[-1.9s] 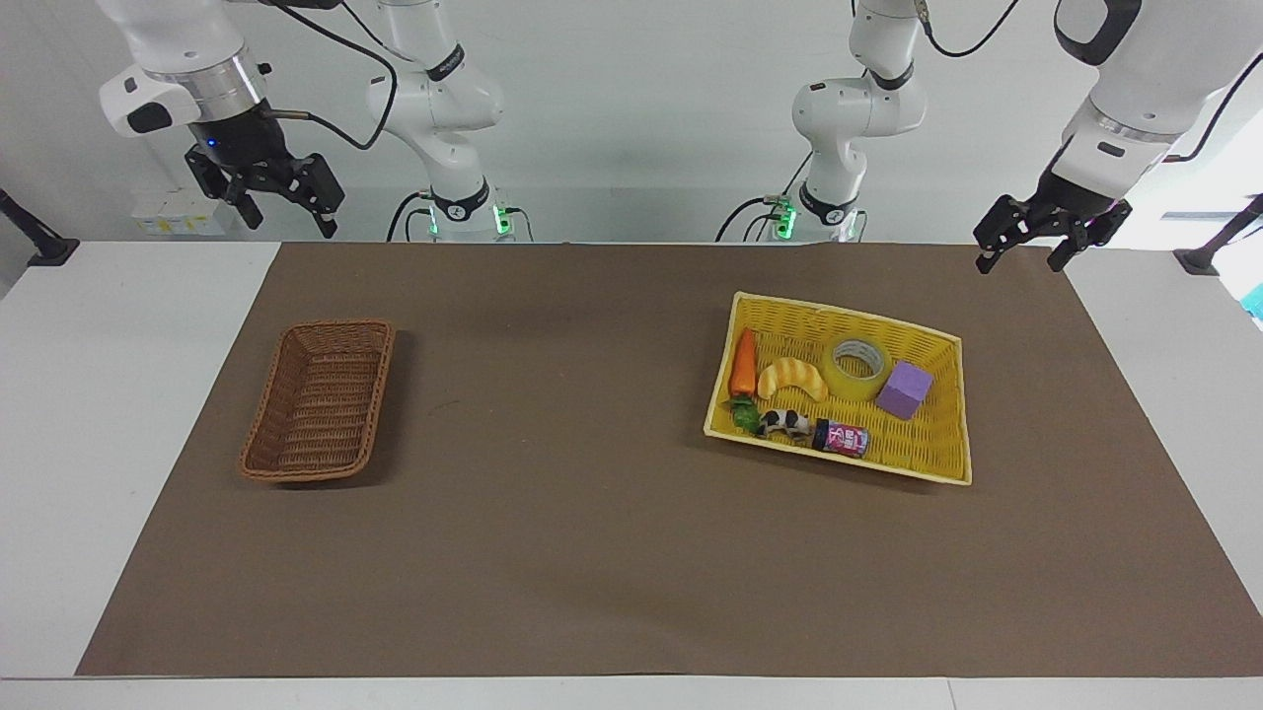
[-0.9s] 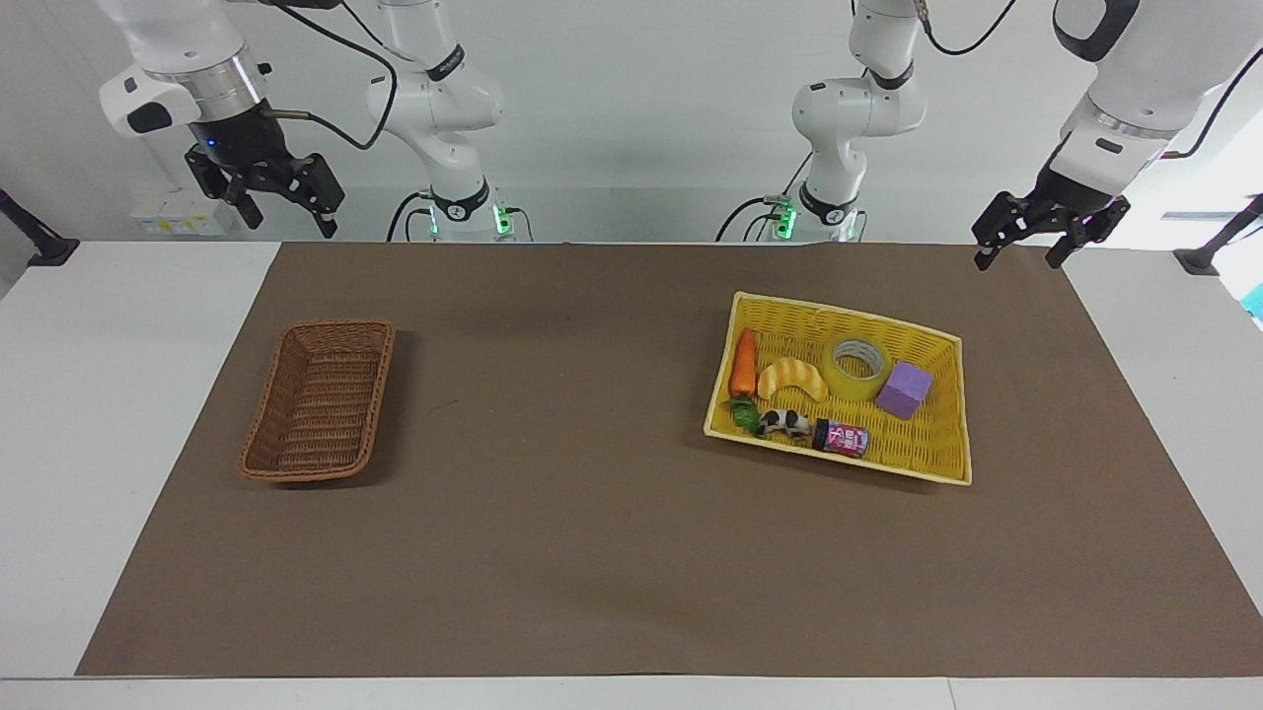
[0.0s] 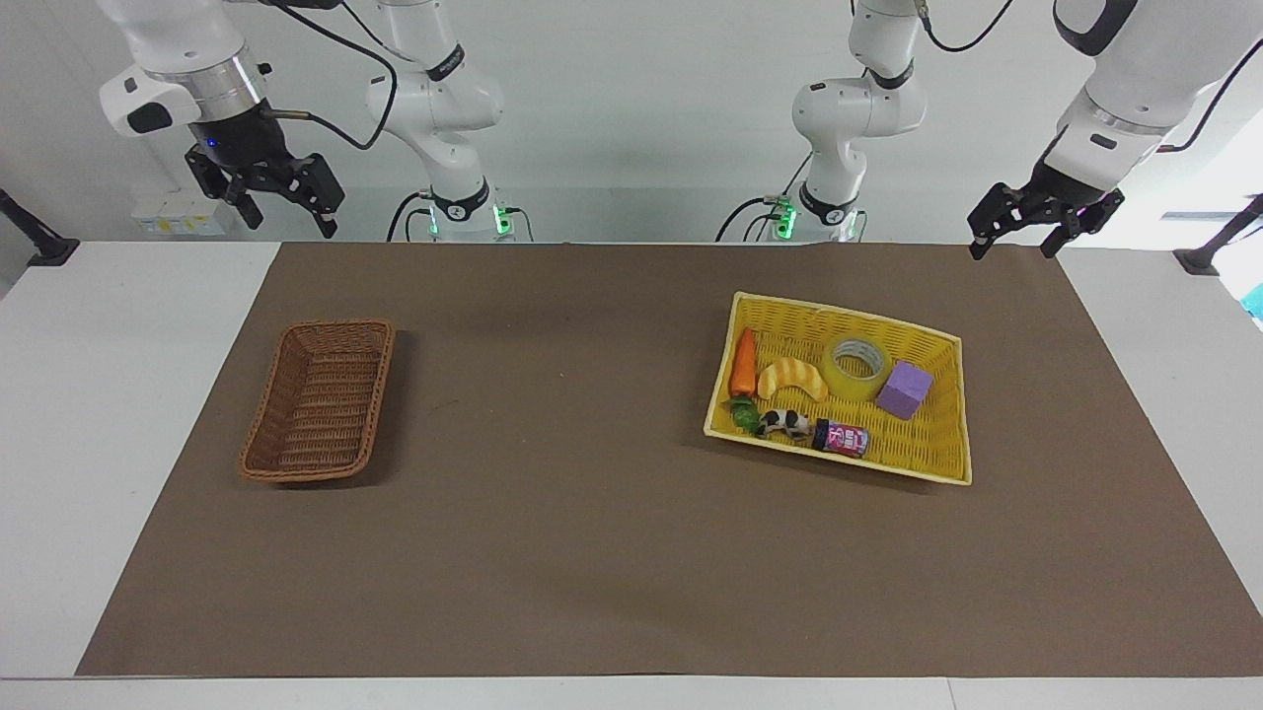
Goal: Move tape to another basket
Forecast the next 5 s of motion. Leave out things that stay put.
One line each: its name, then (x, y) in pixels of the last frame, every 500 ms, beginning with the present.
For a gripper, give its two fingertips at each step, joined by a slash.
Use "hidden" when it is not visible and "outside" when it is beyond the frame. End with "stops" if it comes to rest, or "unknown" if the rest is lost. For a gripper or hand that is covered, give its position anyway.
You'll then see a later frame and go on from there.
yellow tape roll: (855, 367) (855, 367) (855, 367) (855, 367) (855, 367) (855, 367) (855, 367) (855, 367) (853, 363) (869, 356) (903, 333)
robot's left gripper: (978, 254)/(1044, 252) (975, 251)/(1041, 249) (970, 251)/(1035, 249) (963, 256)/(1027, 255) (938, 281)/(998, 280) (914, 306)/(968, 303) (889, 346)/(939, 344) (865, 368)/(913, 367) (867, 362)/(884, 361) (886, 357)/(898, 356) (922, 336)/(936, 336)
robot's right gripper: (259, 224)/(329, 232) (259, 224)/(329, 232) (259, 224)/(329, 232) (259, 224)/(329, 232) (261, 225)/(332, 231) (261, 225)/(332, 231) (261, 225)/(332, 231) (261, 225)/(332, 231) (261, 225)/(332, 231) (261, 225)/(332, 231) (320, 233)/(389, 226)

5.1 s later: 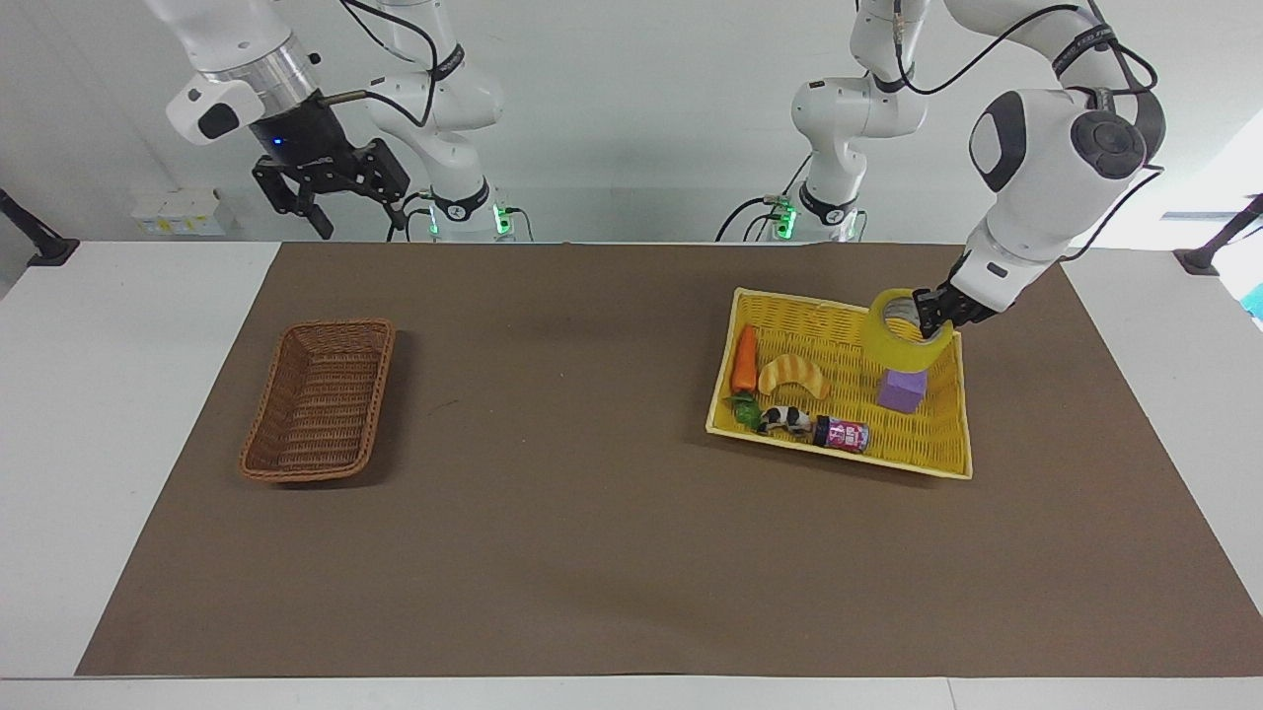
yellow tape roll: (908, 329) (855, 316) (790, 308) (710, 294) (655, 278) (642, 276) (641, 272) (598, 274) (476, 288) (359, 337) (322, 366)
robot's left gripper: (926, 333)/(940, 332) (919, 309)/(934, 308) (809, 321)/(822, 322) (722, 305)/(736, 310) (675, 292)/(689, 298) (661, 285)/(677, 292) (655, 255)/(711, 282) (741, 251)/(797, 275) (838, 290)/(901, 294) (944, 284)/(1014, 278) (1001, 265)/(1070, 260)
robot's right gripper: (335, 234)/(403, 225) (445, 250)/(507, 238) (535, 250)/(591, 236) (614, 272)/(665, 253) (611, 283)/(662, 259) (624, 283)/(648, 271) (627, 280)/(632, 278) (606, 286)/(609, 285) (474, 298)/(476, 298) (349, 347)/(350, 347) (321, 369)/(322, 369)

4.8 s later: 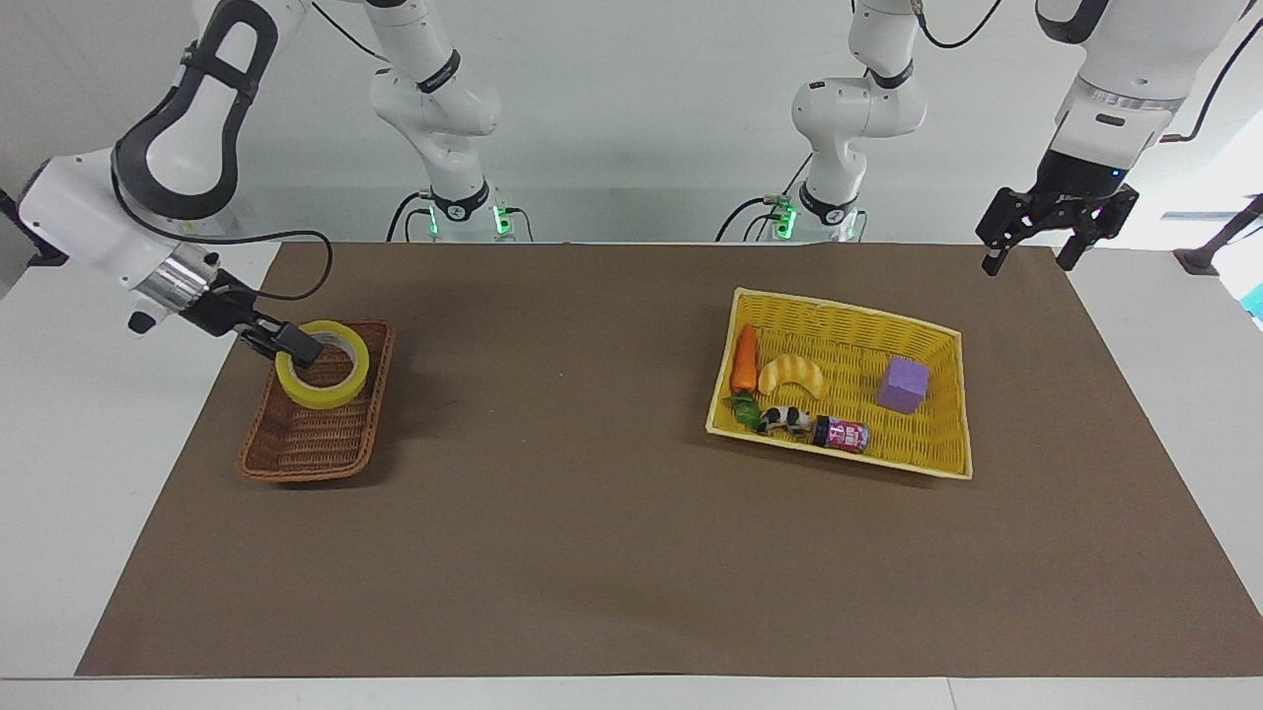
yellow tape roll: (322, 365) (323, 367) (324, 384) (322, 390) (313, 396) stops
robot's left gripper: (991, 271)/(1061, 266) (998, 257)/(1066, 254) (1004, 246)/(1071, 243) stops
robot's right gripper: (323, 369)/(323, 369) (319, 372)/(320, 372) (319, 391)/(322, 390) (302, 393)/(334, 385) (266, 406)/(310, 392) (236, 417)/(299, 408) (277, 375)/(344, 376) (252, 264)/(320, 269) (255, 216)/(324, 223) (259, 216)/(327, 223) (273, 220)/(345, 222)

